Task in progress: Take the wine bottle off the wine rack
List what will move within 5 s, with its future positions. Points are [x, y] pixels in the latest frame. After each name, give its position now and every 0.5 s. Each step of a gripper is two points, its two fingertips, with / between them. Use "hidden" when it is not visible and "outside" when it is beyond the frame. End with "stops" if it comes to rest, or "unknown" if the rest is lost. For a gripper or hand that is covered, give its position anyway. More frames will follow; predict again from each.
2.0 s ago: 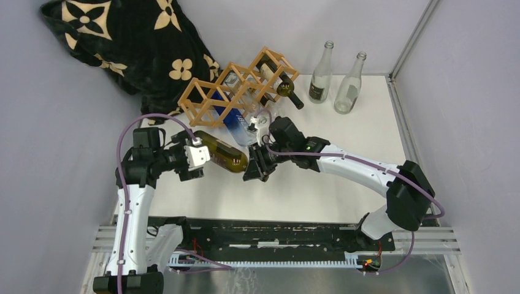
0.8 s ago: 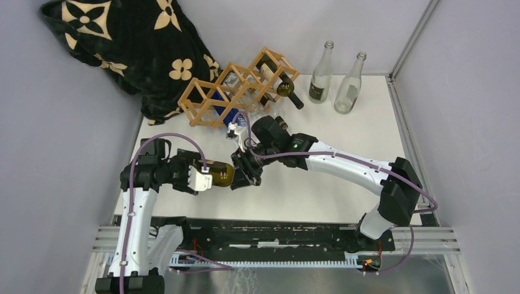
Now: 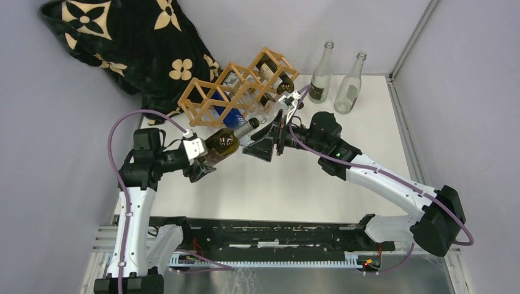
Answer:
olive wine bottle with brown label: [226, 141] [222, 140] [223, 144] [296, 117] [332, 109] [327, 108] [320, 96] stops
robot's left gripper: [208, 146]/[216, 167] [213, 149]/[221, 168] [213, 147]/[222, 169] [203, 137]/[217, 156] [200, 130]/[215, 148] stops
robot's right gripper: [244, 149]/[251, 137] [223, 130]/[233, 117] [221, 120]/[226, 116] [293, 92]/[301, 90] [333, 84]/[341, 83] [327, 81]/[334, 80] [322, 72]/[329, 72] [320, 73]/[328, 73] [316, 68]/[338, 68] [289, 75]/[312, 73] [257, 117]/[274, 112]

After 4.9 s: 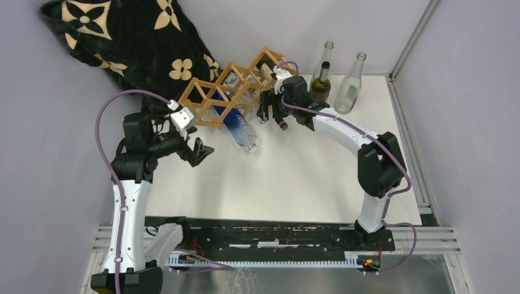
clear glass bottle: [245, 96] [245, 96] [247, 99] [253, 109] [260, 124] [247, 148] [232, 168] [227, 171] [227, 163] [229, 138] [231, 119]
robot's left gripper: [198, 129]/[213, 148] [197, 129]/[213, 148] [198, 131]/[214, 150] [198, 137]/[212, 158] [198, 142]/[208, 166] [205, 137]/[206, 163] [215, 147]/[209, 169] [213, 155]/[208, 170] [209, 143]/[208, 159] [211, 133]/[217, 151] [224, 138]/[229, 153]
robot's right gripper: [258, 113]/[276, 109] [247, 115]/[261, 112] [247, 116]/[257, 114] [260, 137]/[270, 135] [266, 148]/[274, 145] [262, 173]/[268, 168] [245, 192]/[251, 185] [237, 202]/[243, 193] [233, 190]/[245, 172] [260, 140]/[275, 120] [241, 147]/[250, 124]

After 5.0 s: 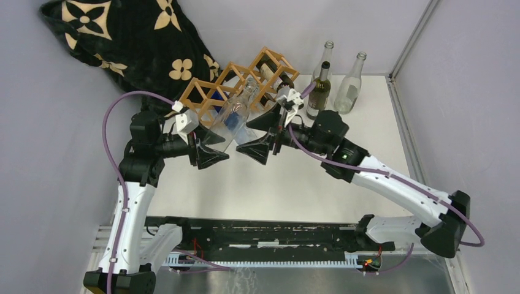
clear glass bottle: [231, 117] [234, 123] [281, 111] [328, 112] [349, 111] [349, 107] stops
robot's left gripper: [225, 139]/[229, 155] [228, 150]/[229, 165] [218, 141]/[226, 163] [212, 142]/[222, 163] [211, 143]/[221, 165] [211, 143]/[221, 165] [209, 142]/[220, 165] [206, 138]/[218, 161] [204, 139]/[217, 162] [204, 144]/[217, 166] [206, 144]/[217, 167]
robot's right gripper: [237, 147]/[246, 125] [222, 138]/[227, 124] [268, 116]/[281, 106] [334, 113]/[351, 113] [345, 110]/[360, 113] [346, 102]/[360, 105] [342, 102]/[361, 107] [346, 104]/[368, 113] [298, 111]/[317, 108] [283, 101]/[298, 96] [284, 103]/[298, 98]

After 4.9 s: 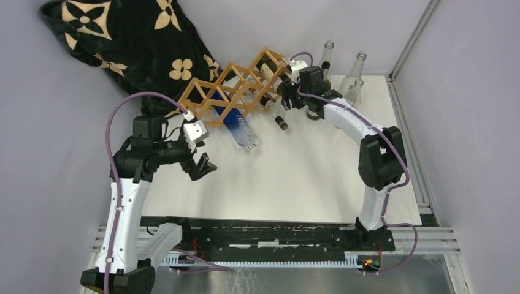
green wine bottle with cream label: [278, 80] [278, 82] [284, 94] [289, 107] [285, 129] [276, 142] [271, 164] [264, 168] [260, 167] [260, 148] [261, 133]
robot's left gripper: [205, 144]/[217, 167] [206, 145]/[217, 168] [203, 146]/[215, 168] [202, 150]/[212, 174] [204, 143]/[212, 169] [215, 138]/[215, 165] [247, 144]/[238, 168] [252, 145]/[241, 167] [248, 147]/[240, 165] [244, 137]/[242, 159] [247, 138]/[250, 159]
robot's right gripper: [284, 102]/[298, 97] [288, 103]/[294, 101] [294, 120]/[300, 118] [298, 134]/[303, 134] [301, 157]/[306, 156] [295, 171]/[298, 170] [293, 190]/[296, 189] [285, 191]/[288, 190] [281, 188]/[284, 186] [279, 170]/[290, 157] [285, 144]/[299, 128]

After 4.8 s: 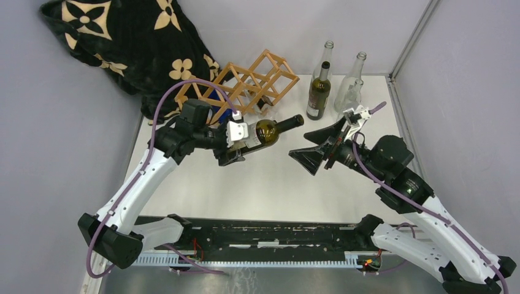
green wine bottle with cream label: [260, 135] [262, 128] [259, 134] [277, 133] [314, 118] [312, 108] [303, 102] stops
robot's left gripper: [243, 136]/[245, 158] [252, 141]/[254, 162] [251, 147]/[253, 167] [239, 140]/[246, 162] [222, 134]/[234, 155] [217, 137]/[230, 158] [216, 138]/[229, 160] [216, 139]/[228, 160] [213, 133]/[227, 154] [203, 126]/[219, 144] [197, 132]/[213, 150]
robot's right gripper: [289, 150]/[302, 135] [273, 127]/[286, 112] [268, 112]/[273, 107] [281, 109]/[288, 106] [317, 95]/[325, 93] [308, 91]/[316, 90] [302, 81]/[309, 80] [292, 77]/[313, 74] [305, 70]/[330, 69] [269, 119]/[290, 112] [236, 141]/[253, 135]

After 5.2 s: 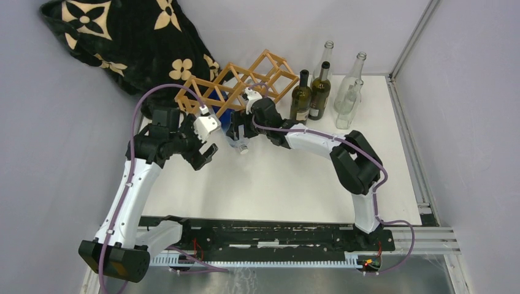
blue square glass bottle: [229, 120] [229, 120] [232, 126] [244, 145] [256, 169] [245, 179] [236, 186] [230, 184] [227, 180] [230, 164] [237, 139]
robot's left gripper: [197, 139]/[211, 159] [198, 144]/[210, 166] [200, 146]/[210, 170] [201, 147]/[207, 172] [204, 146]/[204, 172] [214, 145]/[209, 170] [216, 155]/[207, 178] [213, 159]/[206, 176] [212, 156]/[206, 172] [213, 141]/[211, 158] [210, 121]/[215, 139]
robot's right gripper: [228, 133]/[246, 127] [226, 132]/[243, 130] [229, 136]/[240, 135] [242, 156]/[253, 156] [258, 181]/[268, 179] [250, 194]/[258, 188] [238, 199]/[244, 191] [232, 197]/[239, 190] [228, 197]/[237, 188] [240, 175]/[245, 164] [254, 161]/[255, 145]

